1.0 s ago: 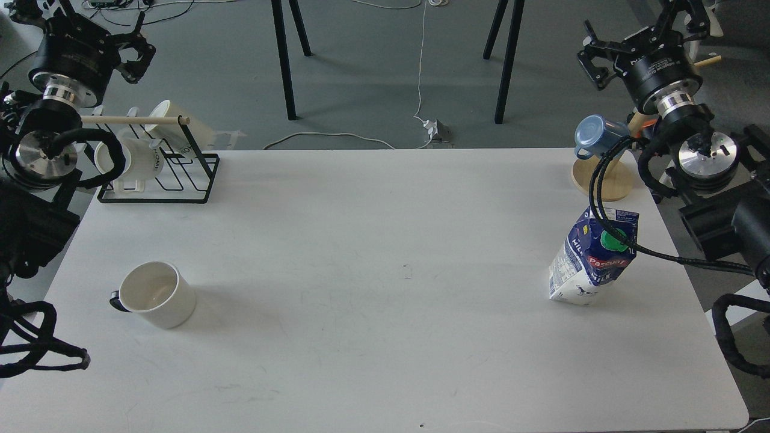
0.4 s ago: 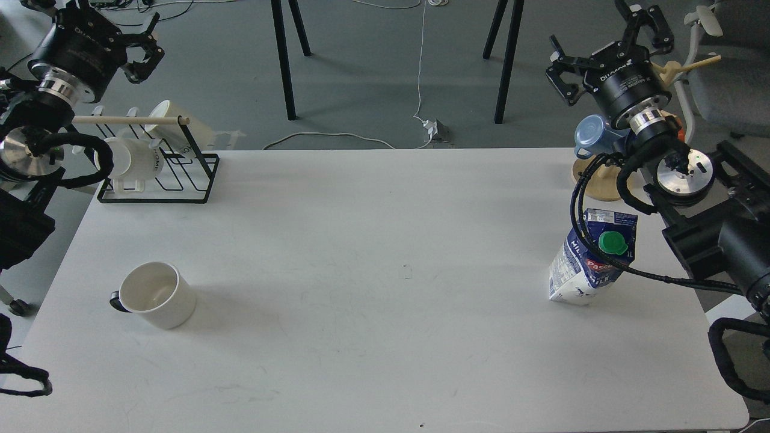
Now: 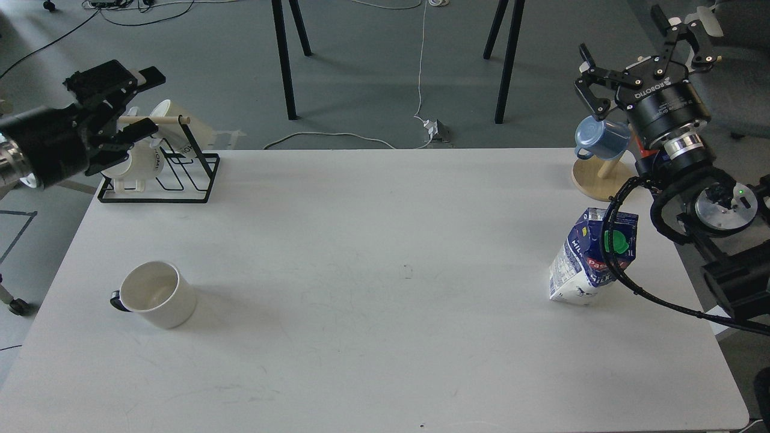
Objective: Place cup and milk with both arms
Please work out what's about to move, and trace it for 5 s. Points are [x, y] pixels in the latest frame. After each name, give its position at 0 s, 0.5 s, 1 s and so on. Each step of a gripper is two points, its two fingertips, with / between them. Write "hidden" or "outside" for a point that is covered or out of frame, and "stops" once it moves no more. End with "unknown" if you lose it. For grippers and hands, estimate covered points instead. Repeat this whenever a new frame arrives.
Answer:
white mug with black handle: [156, 295] [156, 295] [156, 295] [156, 295] [159, 295] [163, 286] [240, 203] [321, 219] [369, 268] [390, 286] [390, 286]
robot's left gripper: [155, 79]/[149, 124] [118, 239]/[77, 235] [132, 276]/[101, 272] [137, 278]/[115, 275] [128, 277]/[126, 277] [132, 272]/[132, 272] [194, 180]/[194, 180] [339, 202]/[339, 202] [382, 259]/[380, 256] [380, 253]/[357, 227] [336, 67]/[311, 88]
robot's right gripper: [648, 10]/[581, 45] [711, 37]/[637, 65] [721, 55]/[647, 80] [720, 57]/[647, 82] [723, 56]/[650, 81] [725, 58]/[652, 82] [749, 46]/[672, 72] outside/[713, 29] outside outside outside/[719, 63]

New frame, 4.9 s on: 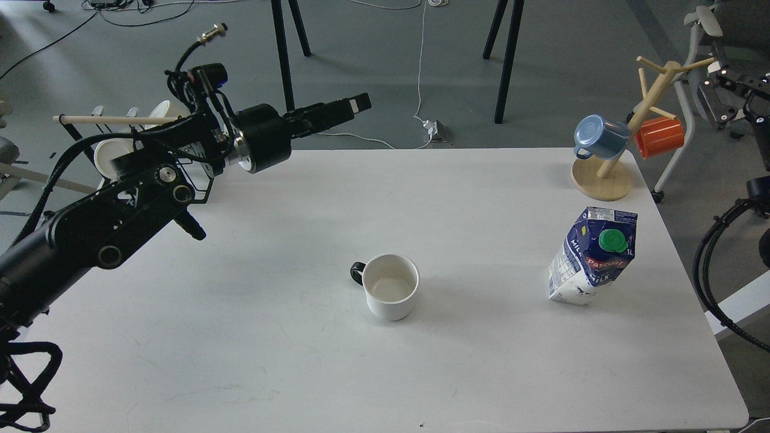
blue and white milk carton with green cap: [592, 256] [592, 256] [592, 256] [592, 256] [592, 256] [589, 254] [583, 253] [500, 266] [454, 274] stops
robot's left gripper: [362, 104]/[329, 111] outside/[212, 28] [55, 41]/[115, 81] [47, 32]/[108, 75] [43, 27]/[105, 70] [50, 29]/[110, 72] [48, 28]/[108, 72] [46, 29]/[106, 72] [48, 36]/[107, 79] [37, 33]/[97, 77] [39, 38]/[98, 81]
robot's right gripper: outside/[716, 40] [743, 149]/[669, 171] [666, 276]/[607, 291] [618, 290]/[564, 302] [629, 270]/[573, 281] [619, 252]/[576, 259] [599, 247]/[573, 252] [494, 252]/[469, 262] [467, 265]/[441, 277] [482, 264]/[435, 287] [474, 293]/[426, 317]

